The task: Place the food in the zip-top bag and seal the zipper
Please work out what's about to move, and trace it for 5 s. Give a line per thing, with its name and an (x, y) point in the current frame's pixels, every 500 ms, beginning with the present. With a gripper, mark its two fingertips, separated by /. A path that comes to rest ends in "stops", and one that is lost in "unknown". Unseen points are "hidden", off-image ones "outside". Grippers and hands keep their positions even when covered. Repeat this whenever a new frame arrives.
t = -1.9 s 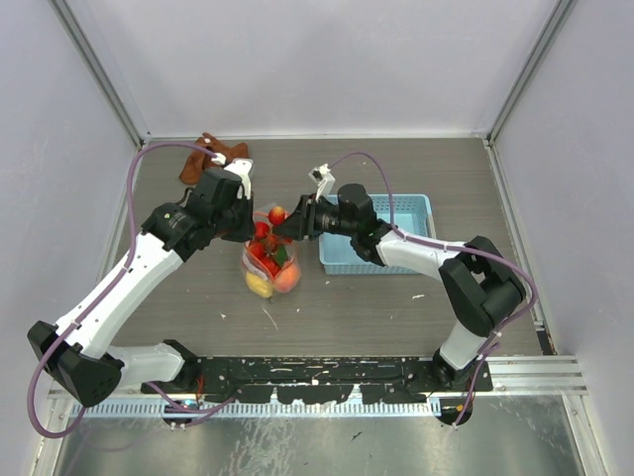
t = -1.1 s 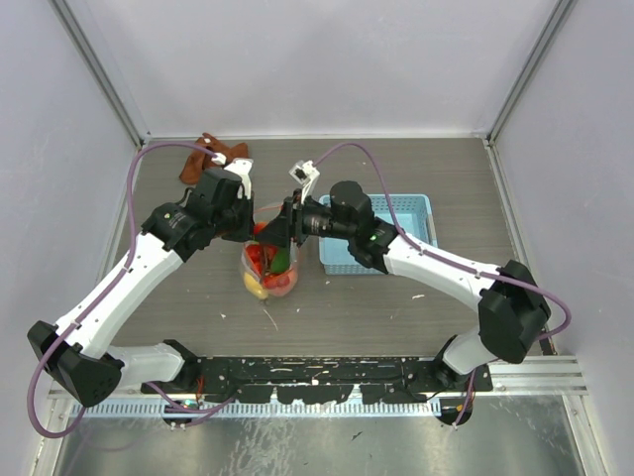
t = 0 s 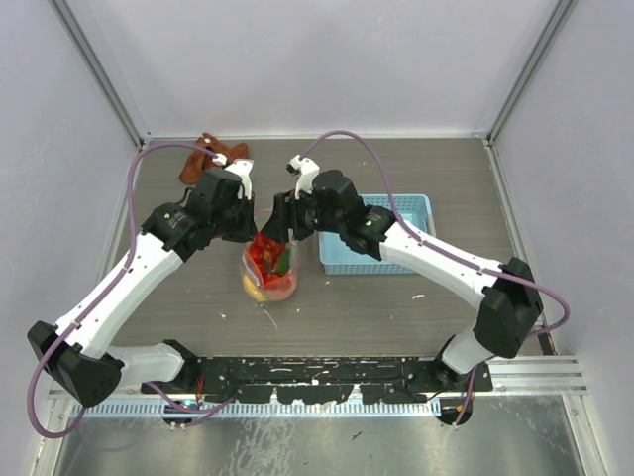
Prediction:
clear zip-top bag with orange zipper: (269, 258) (272, 259) (275, 260) (279, 261) (282, 262) (286, 263) (289, 263) (293, 264) stops
bunch of red fruit with green leaves: (267, 260) (270, 259) (273, 260) (276, 260) (279, 261) (282, 261) (285, 262) (288, 263) stops
robot's left gripper: (255, 230)/(256, 230) (256, 230)/(256, 230) (259, 231)/(260, 231) (275, 248)/(276, 248) (265, 255)/(280, 253) (263, 240)/(274, 239) (268, 235)/(269, 235) stops
robot's right gripper: (263, 232)/(281, 224) (279, 252)/(301, 244) (303, 241)/(304, 241) (318, 210)/(318, 209) (310, 219)/(310, 218) (308, 221)/(308, 221) (302, 225)/(311, 219) (293, 236)/(304, 228) (299, 247)/(303, 244) (299, 241)/(300, 241) (290, 243)/(291, 242)

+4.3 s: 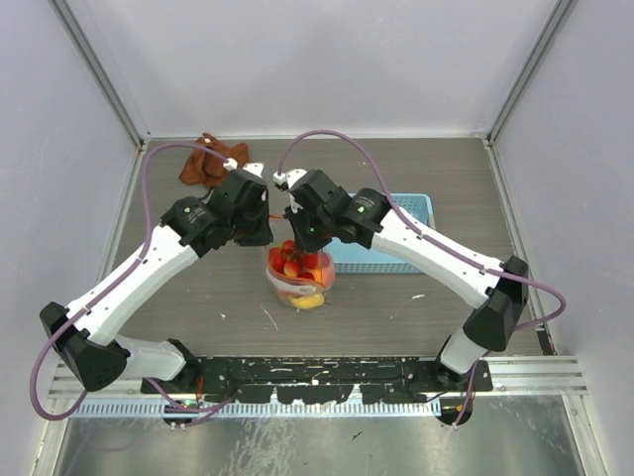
bunch of red fruit with green leaves: (293, 264) (292, 264) (290, 264) (288, 264) (287, 264) (285, 264) (283, 264) (282, 264) stops
robot's right gripper: (299, 246)/(300, 245) (295, 236)/(296, 235) (289, 254)/(291, 253) (301, 282)/(304, 279) (287, 266)/(300, 255) (299, 261)/(317, 251) (293, 245)/(299, 242) (303, 271)/(305, 270) (298, 269)/(301, 267) (287, 262)/(291, 261) (280, 260)/(290, 255)

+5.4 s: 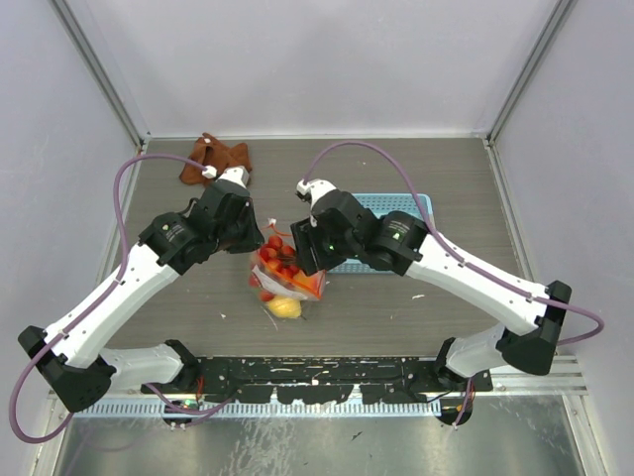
clear zip-top bag with orange zipper: (286, 272) (294, 271) (301, 271) (309, 271) (317, 271) (324, 270) (332, 270) (338, 270) (336, 269) (328, 268) (322, 267)
bunch of red fruit with green leaves: (275, 265) (283, 266) (291, 268) (299, 270) (307, 271) (315, 273) (323, 274) (329, 275) (327, 275) (321, 274) (316, 275)
robot's left gripper: (262, 239)/(263, 239) (262, 238)/(263, 238) (260, 237)/(261, 237) (246, 227)/(257, 226) (252, 236)/(274, 238) (274, 241)/(296, 250) (287, 240)/(304, 257) (304, 248)/(307, 253) (298, 250)/(299, 252) (295, 251)/(296, 252) (291, 252)/(292, 254)
robot's right gripper: (298, 264)/(318, 253) (306, 296)/(332, 281) (311, 284)/(314, 282) (331, 263)/(332, 262) (365, 247)/(366, 247) (377, 247)/(377, 247) (379, 249)/(379, 249) (379, 249)/(380, 249) (387, 245)/(388, 245) (364, 256)/(386, 236) (323, 254)/(343, 221)

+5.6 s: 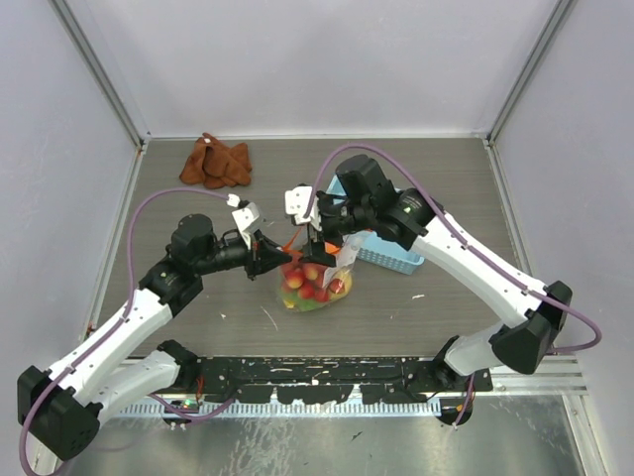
clear zip-top bag with orange zipper: (317, 271) (314, 274) (314, 277) (320, 283) stops
bunch of red fruit with green leaves: (311, 278) (310, 279) (308, 280) (311, 287) stops
robot's left gripper: (290, 254)/(291, 256) (288, 257)/(289, 259) (286, 255)/(289, 262) (291, 252)/(297, 264) (299, 255)/(301, 261) (300, 260)/(300, 261) stops
robot's right gripper: (299, 259)/(296, 219) (292, 259)/(288, 245) (294, 256)/(294, 255) (302, 258)/(302, 257) (304, 258)/(303, 258) (303, 260)/(303, 257) (294, 262)/(292, 247) (288, 264)/(287, 250) (287, 263)/(286, 250) (289, 256)/(289, 252) (291, 259)/(291, 255)

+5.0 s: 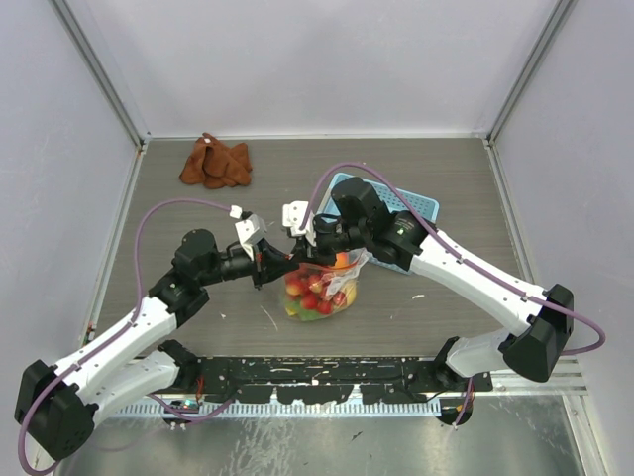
clear zip-top bag with orange zipper: (321, 284) (322, 282) (323, 281) (324, 280) (318, 281) (313, 282) (305, 276) (292, 269) (280, 263) (272, 240) (270, 250)
bunch of red fruit with green leaves: (314, 291) (313, 288) (312, 286) (313, 285) (307, 285) (301, 286) (293, 280) (279, 273) (266, 268) (260, 247) (255, 256)
robot's left gripper: (299, 264)/(300, 265) (295, 262)/(295, 262) (287, 255)/(288, 255) (286, 244)/(296, 260) (303, 258)/(303, 259) (289, 253)/(290, 254) (271, 250)/(271, 250) (245, 241)/(245, 241) (235, 236)/(236, 237) (224, 212)/(225, 213) (223, 245)/(225, 246)
robot's right gripper: (291, 259)/(291, 255) (298, 258)/(298, 254) (317, 254)/(317, 250) (316, 256)/(316, 252) (313, 258)/(313, 254) (318, 255)/(319, 251) (334, 251)/(335, 248) (344, 248)/(345, 244) (332, 243)/(334, 239) (313, 200)/(315, 197) (312, 260)/(313, 256)

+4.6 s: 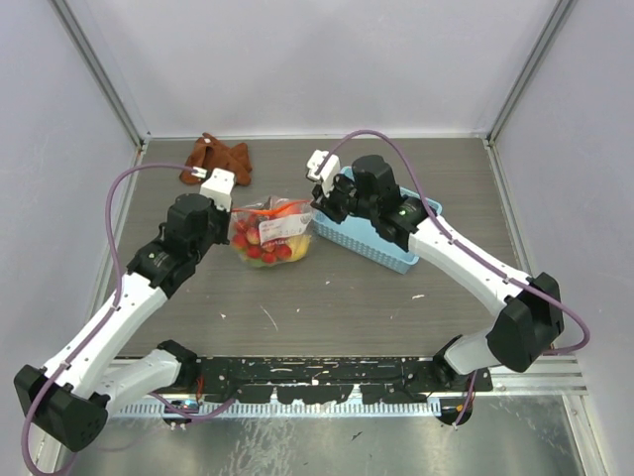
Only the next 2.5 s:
clear zip-top bag with orange zipper: (270, 232) (269, 257) (269, 265) stops
bunch of red fruit with green leaves: (260, 239) (253, 263) (255, 272) stops
robot's left gripper: (225, 215)/(226, 215) (222, 259)/(227, 259) (193, 263)/(224, 260) (151, 244)/(191, 237) (149, 237)/(188, 228) (152, 236)/(191, 226)
robot's right gripper: (312, 204)/(314, 200) (314, 277)/(315, 274) (321, 277)/(334, 253) (400, 220)/(439, 215) (463, 222)/(508, 232) (459, 230)/(503, 241)

